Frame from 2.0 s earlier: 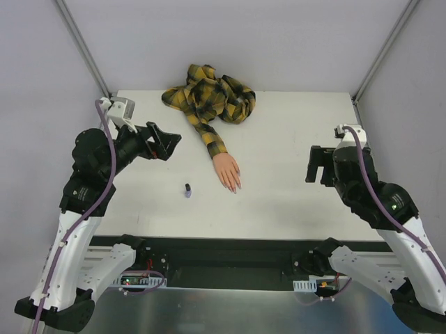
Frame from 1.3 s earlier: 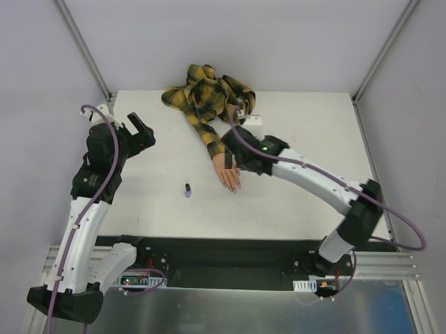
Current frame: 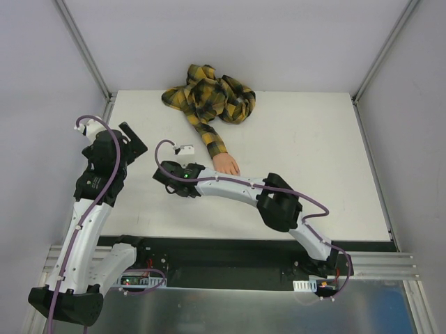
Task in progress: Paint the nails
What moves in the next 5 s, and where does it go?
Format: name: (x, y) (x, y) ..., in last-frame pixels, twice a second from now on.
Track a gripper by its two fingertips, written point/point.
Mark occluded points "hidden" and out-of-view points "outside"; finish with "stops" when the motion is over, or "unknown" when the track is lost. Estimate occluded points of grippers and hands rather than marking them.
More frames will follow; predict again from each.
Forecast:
purple nail polish bottle: hidden hidden hidden (231, 154) (220, 179) (209, 181) (208, 179) (208, 181) (208, 181) (208, 180) (204, 169)
black brush cap: hidden hidden hidden (235, 149) (224, 173) (214, 175) (213, 174) (212, 175) (212, 175) (211, 174) (207, 163)
robot's left gripper: (115, 155)/(138, 140) (117, 154)/(139, 140) (159, 148)/(175, 141) (195, 152)/(201, 163) (208, 163)/(208, 176) (212, 176)/(210, 187) (212, 178)/(211, 186) (213, 179)/(212, 186) (214, 180)/(213, 186) (214, 181)/(214, 184) (209, 169)/(210, 171)
robot's right gripper: (184, 183)/(191, 183) (189, 181)/(191, 181) (215, 160)/(218, 159) (232, 134)/(233, 131) (222, 172)/(222, 169) (212, 172)/(212, 170) (211, 172)/(211, 169) (209, 174)/(209, 171) (209, 173)/(209, 171) (209, 174)/(209, 170) (203, 152)/(220, 143)

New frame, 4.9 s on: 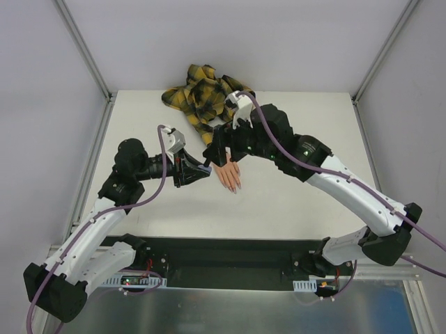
purple nail polish bottle: (204, 169) (201, 168) (202, 172) (205, 185) (203, 175) (199, 170) (200, 179) (199, 184) (197, 182) hidden hidden
black brush cap: (207, 163) (204, 161) hidden (208, 182) (205, 168) hidden (203, 179) hidden hidden hidden hidden
robot's left gripper: (210, 169)/(210, 172) (208, 167)/(209, 170) (208, 171)/(209, 174) (211, 191)/(210, 194) (208, 172)/(209, 175) (206, 169)/(207, 172) (207, 176)/(208, 179) (207, 188)/(207, 191) (206, 174)/(206, 177) (204, 169)/(205, 172) (203, 168)/(204, 171)
robot's right gripper: (204, 153)/(221, 142) (200, 155)/(210, 152) (202, 159)/(203, 159) (203, 181)/(203, 179) (206, 160)/(220, 151) (198, 162)/(209, 159) (199, 170)/(200, 169) (195, 187)/(195, 176) (194, 177)/(210, 162) (189, 157)/(206, 151) (196, 159)/(198, 158)

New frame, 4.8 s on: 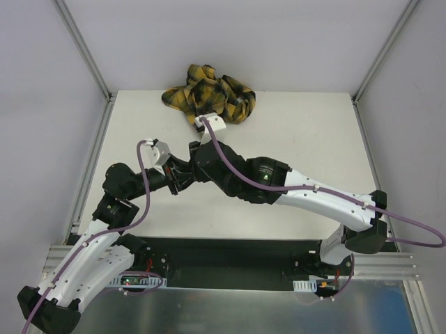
purple nail polish bottle: hidden (204, 183) (205, 191) (200, 182) (202, 183) (207, 198) (206, 197) (203, 193) hidden hidden (204, 187)
black brush cap: hidden (205, 177) (206, 184) hidden hidden (205, 191) (203, 190) hidden hidden hidden (204, 180)
robot's left gripper: (203, 168)/(204, 171) (209, 181)/(209, 184) (210, 193)/(209, 197) (208, 178)/(208, 182) (207, 177)/(208, 180) (212, 198)/(211, 201) (211, 196)/(210, 199) (209, 189)/(209, 192) stops
robot's right gripper: (192, 160)/(200, 158) (200, 171)/(201, 169) (201, 185)/(202, 179) (193, 169)/(209, 158) (201, 167)/(202, 166) (201, 190)/(201, 188) (199, 189)/(200, 187) (196, 185)/(200, 178) (196, 184)/(208, 167) (195, 185)/(205, 170) (202, 178)/(205, 173)

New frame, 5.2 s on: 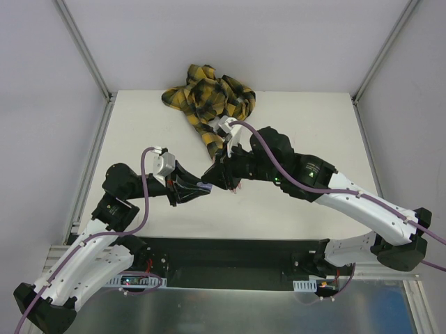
purple nail polish bottle: (204, 186) (205, 185) (205, 184) (205, 184) (203, 180) (193, 161) stops
black brush cap: (205, 180) (208, 175) (211, 172) (211, 172) (223, 169) (237, 178) hidden hidden hidden hidden hidden
robot's left gripper: (210, 186)/(210, 189) (210, 185)/(210, 189) (210, 185)/(211, 188) (210, 184)/(211, 188) (208, 180)/(209, 183) (196, 160)/(198, 163) stops
robot's right gripper: (203, 176)/(205, 174) (207, 171)/(209, 169) (209, 169)/(211, 166) (210, 168)/(212, 165) (222, 164)/(224, 161) (237, 174)/(239, 173) (234, 177)/(237, 176) (235, 183)/(238, 182) stops

